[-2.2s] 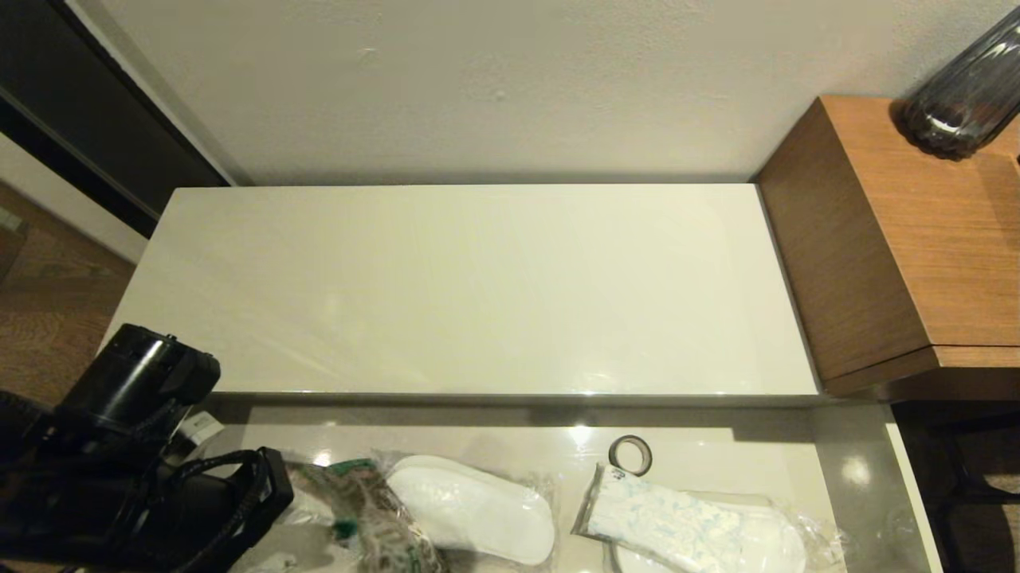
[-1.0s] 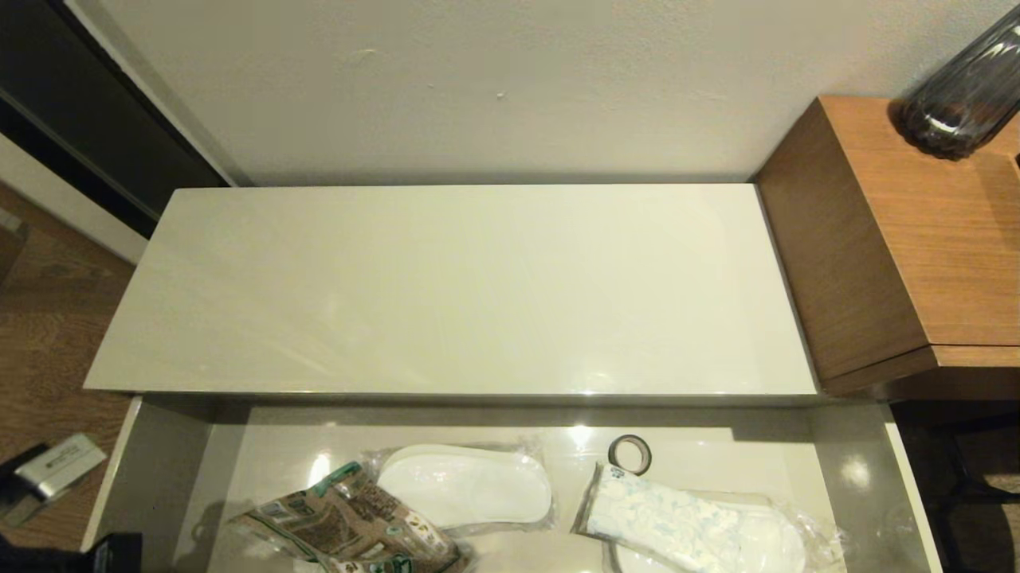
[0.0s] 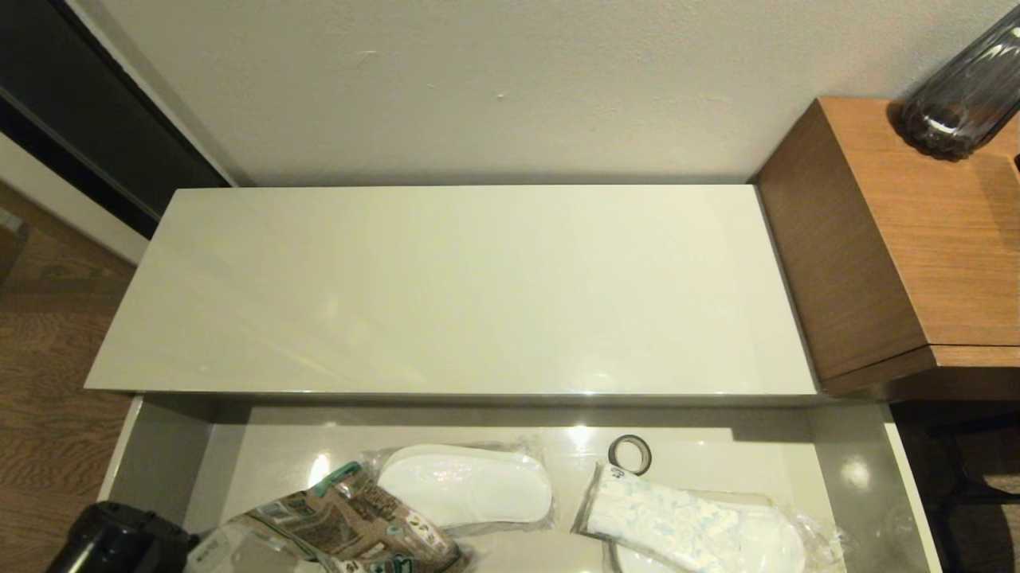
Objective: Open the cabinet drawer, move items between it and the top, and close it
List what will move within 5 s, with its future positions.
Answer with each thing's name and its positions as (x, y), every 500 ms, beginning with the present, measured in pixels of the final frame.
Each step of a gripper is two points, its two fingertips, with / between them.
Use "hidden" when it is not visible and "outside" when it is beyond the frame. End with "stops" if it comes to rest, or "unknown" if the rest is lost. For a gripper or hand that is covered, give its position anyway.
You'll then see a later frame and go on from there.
white cabinet drawer: (510, 501) (510, 501) (510, 501) (510, 501) (510, 501) (510, 501) (510, 501) (510, 484) (510, 450) (510, 427) (510, 419)
brown and green snack bag: (347, 527) (347, 527) (347, 527) (347, 527) (347, 527) (347, 527) (347, 527) (356, 501) (373, 437) (381, 404) (382, 396)
wrapped white slippers: (464, 485) (464, 485) (464, 485) (464, 485) (464, 485) (464, 485) (464, 485) (467, 456) hidden hidden hidden
white patterned packet: (666, 522) (666, 522) (666, 522) (666, 522) (666, 522) (666, 522) (666, 522) (662, 493) (656, 433) (652, 400) (650, 392)
robot's left gripper: outside outside outside outside outside outside outside outside (350, 537)/(353, 536) (314, 413)/(318, 411) (297, 413)/(301, 411)

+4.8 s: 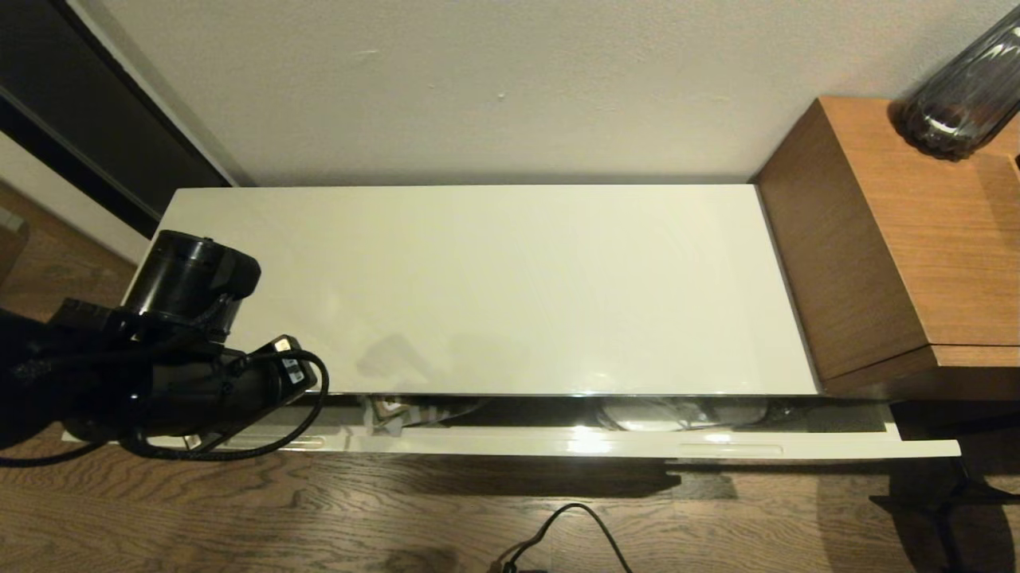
white cabinet drawer: (510, 419) (510, 419) (510, 419) (510, 426) (510, 436) (510, 443) (510, 447) (510, 430) (510, 411) stops
brown and green snack bag: (382, 396) (382, 396) (382, 396) (380, 404) (378, 414) (376, 423) (373, 427) (382, 407) hidden hidden hidden
white patterned packet: (650, 392) (650, 392) (650, 392) (651, 399) (653, 409) (653, 418) (653, 422) (652, 403) hidden hidden hidden
robot's left gripper: (291, 393)/(294, 391) (318, 439)/(321, 437) (333, 441)/(336, 439) (344, 431)/(347, 429) (338, 410)/(341, 408) (351, 495)/(355, 494) (350, 539)/(353, 537) (355, 486)/(359, 485) (354, 433)/(357, 431) (342, 404)/(344, 402) (258, 403)/(262, 401)

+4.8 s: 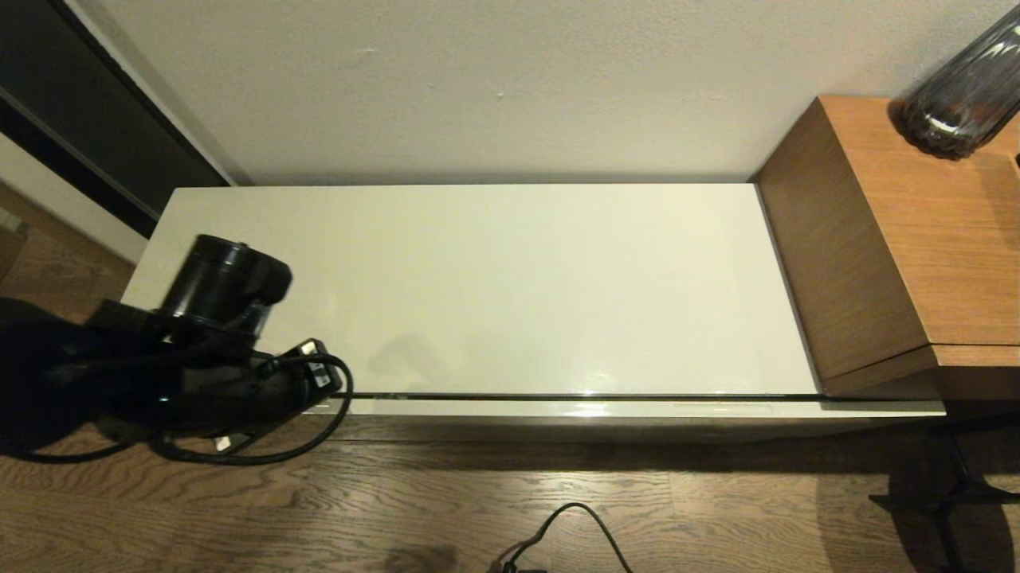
robot's left gripper: (316, 395)/(319, 393) (149, 457)/(154, 455) outside outside outside outside outside stops

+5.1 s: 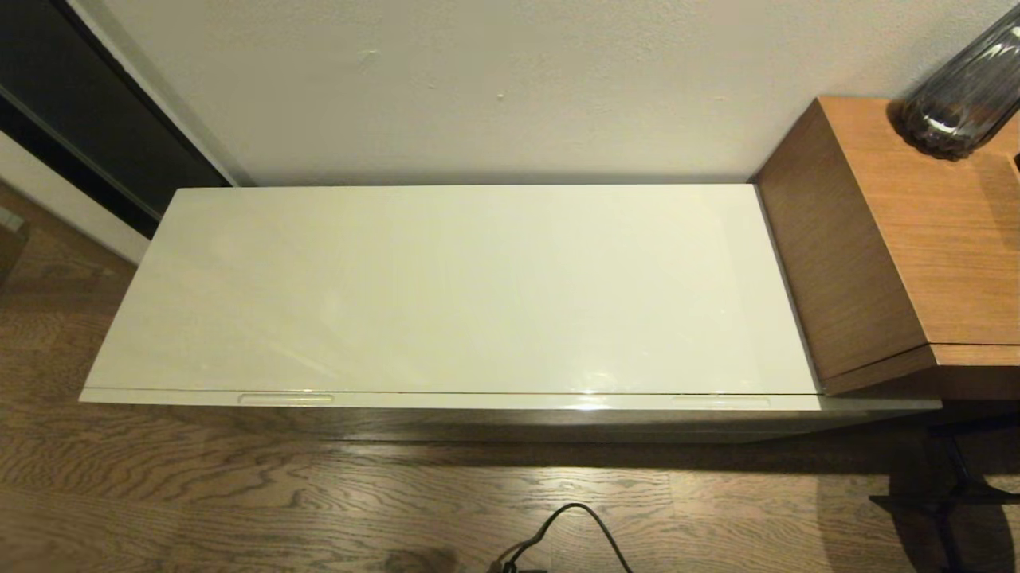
robot's right gripper: outside outside outside outside (830, 412)/(832, 411) (732, 395)/(733, 395) (731, 407)/(733, 406) (719, 395)/(721, 395) (716, 402)/(718, 402) (710, 407)/(712, 407) (709, 431)/(711, 431)

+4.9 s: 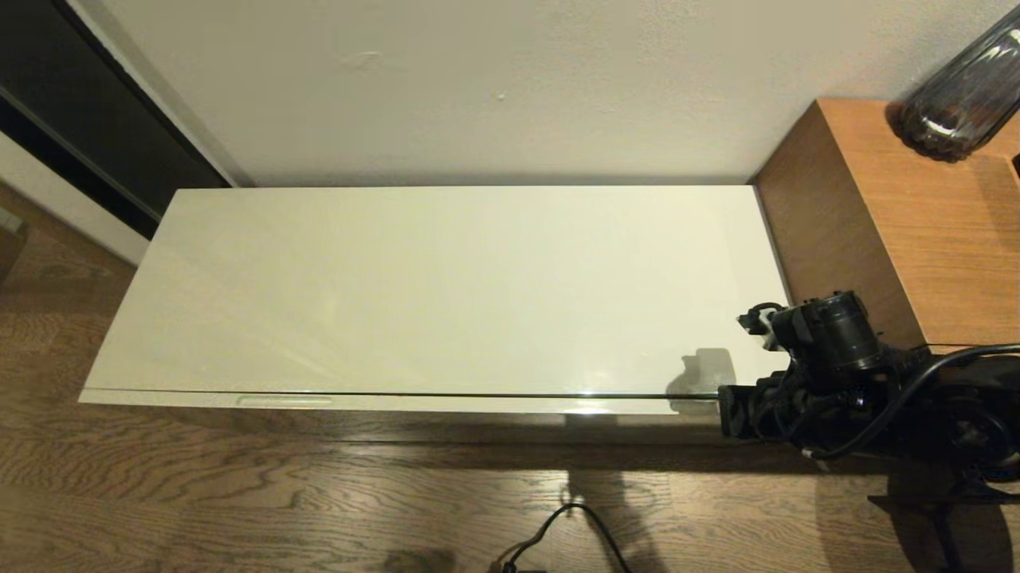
white cabinet drawer: (510, 404) (508, 439) (508, 463) (509, 481) (510, 499) stops
brown and green snack bag: hidden (376, 430) (372, 456) (365, 494) (358, 533) stops
white patterned packet: hidden (653, 425) (656, 449) (661, 484) (666, 519) stops
robot's right gripper: (708, 424)/(710, 424) (730, 477)/(732, 477) (807, 539)/(809, 539) outside outside outside (845, 561)/(846, 559) (765, 489)/(767, 487) (831, 500)/(832, 498) (838, 507)/(839, 505) (802, 482)/(803, 480)

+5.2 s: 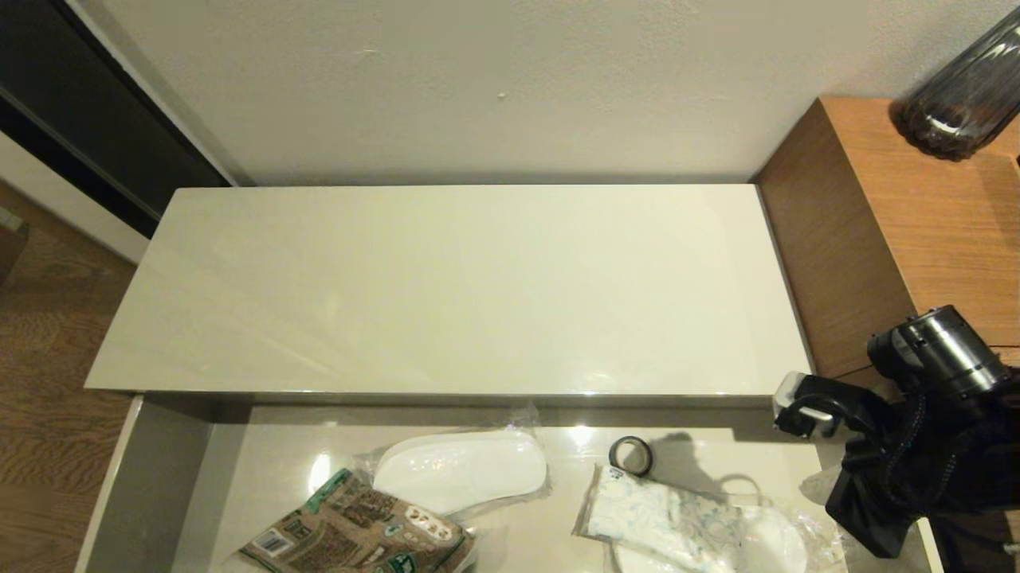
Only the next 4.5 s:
white patterned packet: (666, 524) (666, 524) (666, 524) (666, 524) (666, 524) (666, 524) (666, 524) (665, 512) (667, 508) (675, 502)
robot's right gripper: (796, 486)/(797, 484) (778, 522)/(785, 497) outside/(782, 510) (707, 571)/(728, 495) (652, 563)/(676, 488) outside/(667, 503) (630, 569)/(655, 498) (614, 536)/(643, 473) (627, 535)/(653, 480) (646, 506)/(653, 493)

